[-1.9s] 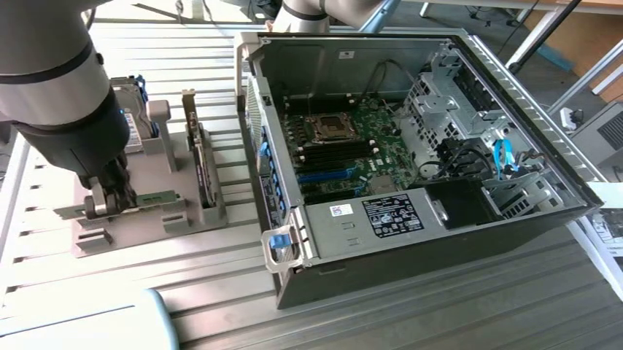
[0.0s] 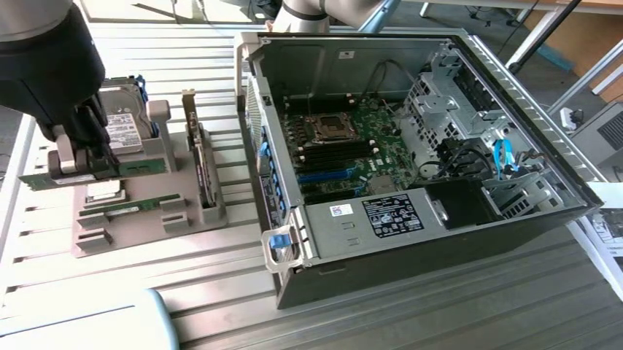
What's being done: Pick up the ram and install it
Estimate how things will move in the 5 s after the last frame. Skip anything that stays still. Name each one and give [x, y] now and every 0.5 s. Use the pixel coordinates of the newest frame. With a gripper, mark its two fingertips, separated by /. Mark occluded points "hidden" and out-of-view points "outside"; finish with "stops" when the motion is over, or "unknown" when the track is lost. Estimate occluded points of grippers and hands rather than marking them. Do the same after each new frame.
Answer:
green RAM stick: [94, 174] [90, 167] [85, 158] [88, 154] [98, 151] [126, 150] [150, 148] [168, 146] [185, 144] [201, 143] [217, 142]
black robot gripper: [105, 175]/[105, 168] [101, 168]/[101, 162] [96, 160]/[96, 153] [100, 155]/[100, 148] [111, 151]/[111, 145] [139, 150]/[138, 143] [163, 148]/[162, 141] [181, 146]/[180, 140] [198, 145]/[196, 138] [214, 143]/[212, 136] [230, 142]/[228, 135]

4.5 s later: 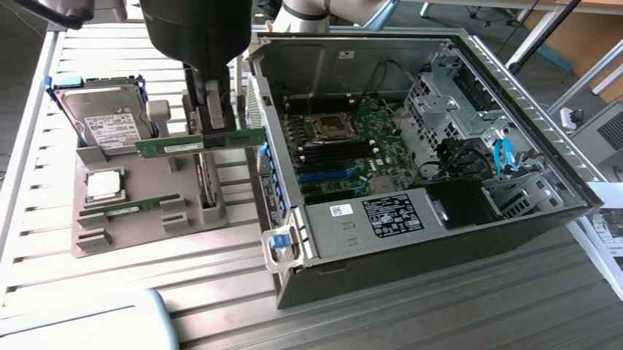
green RAM stick: [201, 143] [217, 142] [232, 140] [248, 139] [264, 137] [281, 136] [298, 134] [314, 133] [327, 132] [340, 130] [353, 129]
black robot gripper: [214, 143]/[212, 136] [230, 142]/[228, 135] [246, 140]/[244, 134] [262, 139]/[260, 133] [278, 137]/[276, 132] [295, 136]/[293, 130] [312, 134]/[310, 129] [328, 133]/[326, 127] [341, 132]/[339, 126] [354, 130]/[352, 124] [367, 129]/[365, 123]

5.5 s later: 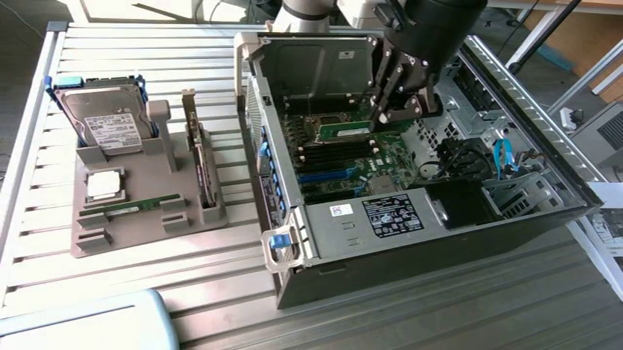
green RAM stick: [366, 127] [376, 126] [387, 125] [397, 124] [408, 123] [410, 119] [412, 114] [413, 109] [414, 106] stops
black robot gripper: [380, 127]/[378, 122] [390, 126]/[388, 121] [401, 125]/[399, 120] [411, 124]/[409, 119] [422, 123]/[420, 118] [423, 119]/[421, 113] [425, 114]/[423, 108] [426, 109]/[424, 103] [426, 106]/[424, 101] stops

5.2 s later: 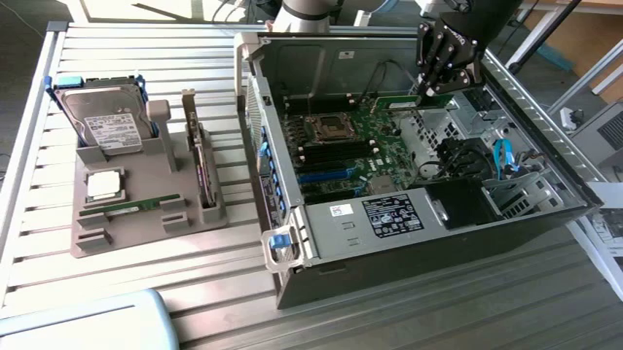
green RAM stick: [414, 102] [408, 107] [402, 112] [396, 117] [390, 122] [383, 126] [375, 130] [368, 134] [361, 139] [358, 142] [352, 143]
black robot gripper: [425, 102]/[423, 96] [419, 107]/[417, 101] [412, 112]/[410, 106] [406, 117]/[404, 111] [399, 122]/[397, 116] [392, 126]/[391, 120] [385, 130]/[384, 124] [378, 134]/[376, 129] [371, 139]/[370, 134] [367, 142]/[366, 137] [361, 142]/[360, 138]

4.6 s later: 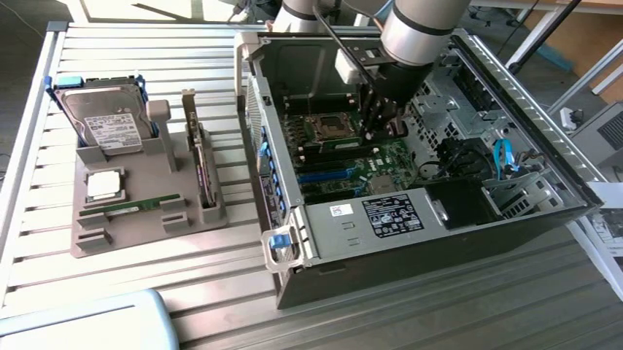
green RAM stick: [357, 143] [351, 143] [347, 143] [346, 145] [345, 146] [344, 147] stops
black robot gripper: [366, 143]/[365, 138] [360, 142]/[359, 137] [356, 142]/[355, 138] [355, 144]/[354, 139] [355, 145]/[354, 140] [354, 146]/[353, 141] stops

